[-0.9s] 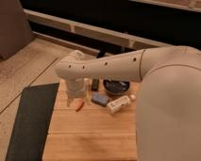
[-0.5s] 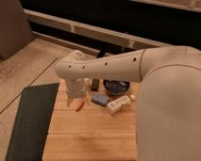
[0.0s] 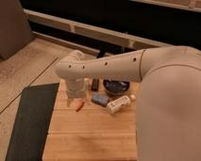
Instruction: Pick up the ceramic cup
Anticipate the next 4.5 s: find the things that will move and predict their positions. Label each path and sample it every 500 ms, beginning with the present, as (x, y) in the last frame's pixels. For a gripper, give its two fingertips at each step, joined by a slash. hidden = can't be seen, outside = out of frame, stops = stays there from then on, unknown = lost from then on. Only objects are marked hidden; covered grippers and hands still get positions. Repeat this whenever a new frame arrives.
robot's right gripper: (70, 106)/(89, 103) (70, 106)/(89, 103) (71, 96)/(89, 94) (79, 84)/(97, 83) (85, 82)/(102, 81) (88, 75)/(104, 74) (83, 76)/(99, 75) (84, 74)/(99, 74) (84, 78)/(99, 77) (85, 81)/(96, 81)

